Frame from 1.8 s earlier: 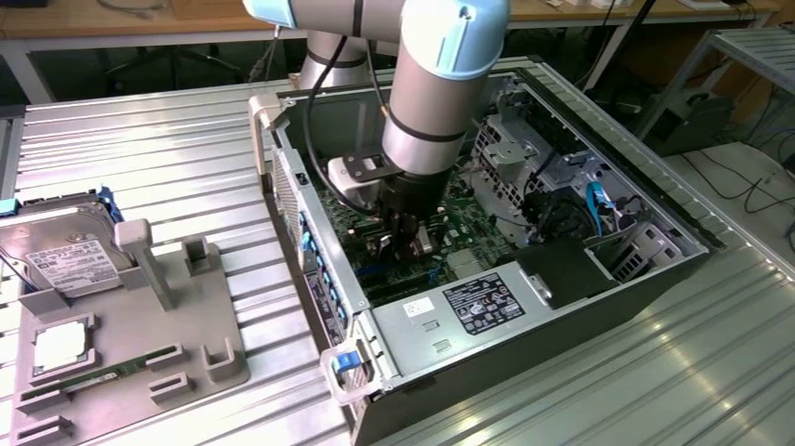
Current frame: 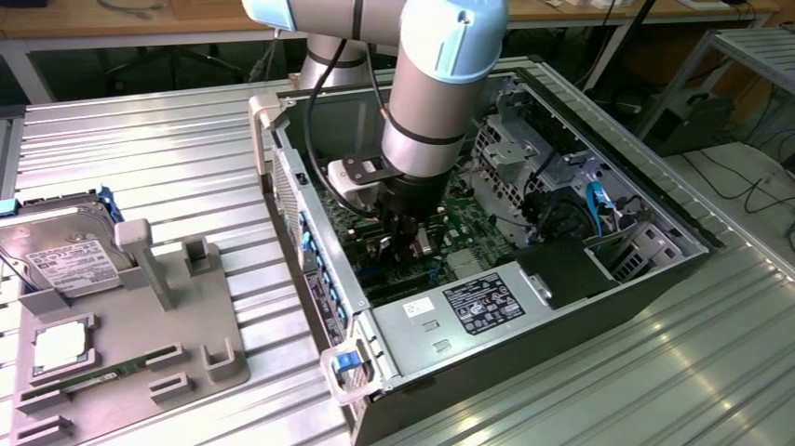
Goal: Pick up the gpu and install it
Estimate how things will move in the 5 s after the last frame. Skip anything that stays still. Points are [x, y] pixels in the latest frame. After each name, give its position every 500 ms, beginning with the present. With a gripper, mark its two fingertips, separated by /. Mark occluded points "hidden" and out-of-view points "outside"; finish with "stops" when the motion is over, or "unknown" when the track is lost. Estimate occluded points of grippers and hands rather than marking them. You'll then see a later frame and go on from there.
gripper: [388, 252]/[393, 263] [387, 252]/[393, 264] [387, 253]/[393, 265] [387, 254]/[393, 266] [387, 254]/[393, 266] [387, 252]/[393, 264] [388, 243]/[396, 259] [391, 230]/[400, 246] [394, 219]/[403, 235] [395, 220]/[402, 233] [398, 226]/[398, 227]

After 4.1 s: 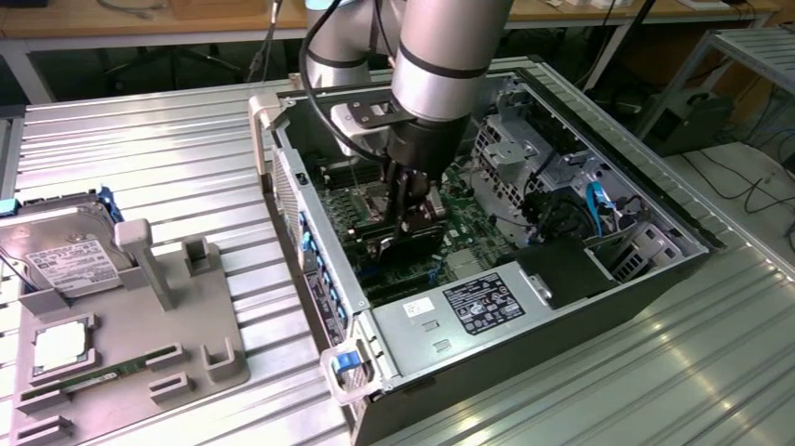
gripper: [394, 218]/[403, 235] [396, 222]/[401, 231] [398, 226]/[398, 227] [398, 226]/[398, 227] [398, 226]/[398, 227] [381, 231]/[381, 232] [377, 232]/[377, 233] [370, 235]/[370, 235] [367, 236]/[367, 236] [363, 237]/[363, 238] [361, 240]/[361, 240]

